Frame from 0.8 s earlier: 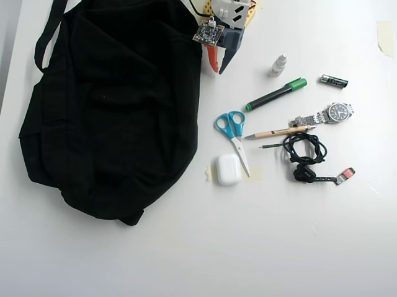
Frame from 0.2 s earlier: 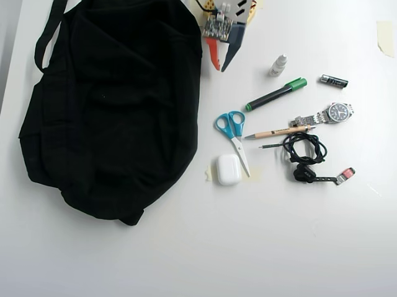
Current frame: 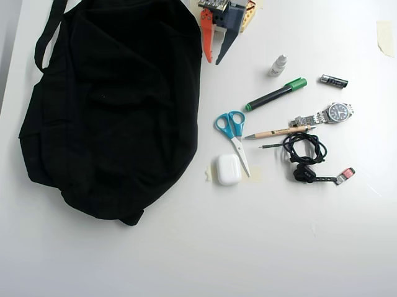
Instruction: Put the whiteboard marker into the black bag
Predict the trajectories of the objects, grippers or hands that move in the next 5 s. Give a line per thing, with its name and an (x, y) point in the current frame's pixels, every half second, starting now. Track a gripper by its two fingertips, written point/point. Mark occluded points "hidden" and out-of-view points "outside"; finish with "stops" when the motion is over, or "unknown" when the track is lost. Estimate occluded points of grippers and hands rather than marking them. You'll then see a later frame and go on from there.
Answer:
black marker with green cap: (276, 94) (276, 94) (276, 94) (276, 94) hidden hidden (279, 100) (257, 106) (171, 78) (128, 72) (131, 82)
gripper: (213, 65)/(212, 65) (206, 56)/(202, 53) (261, 83)/(253, 78) (269, 92)/(251, 80) (274, 111)/(256, 100) (279, 103)/(262, 93) (277, 105)/(267, 100) (273, 106)/(270, 104) (173, 103)/(170, 99) (126, 60)/(121, 52) (217, 72)/(217, 72)

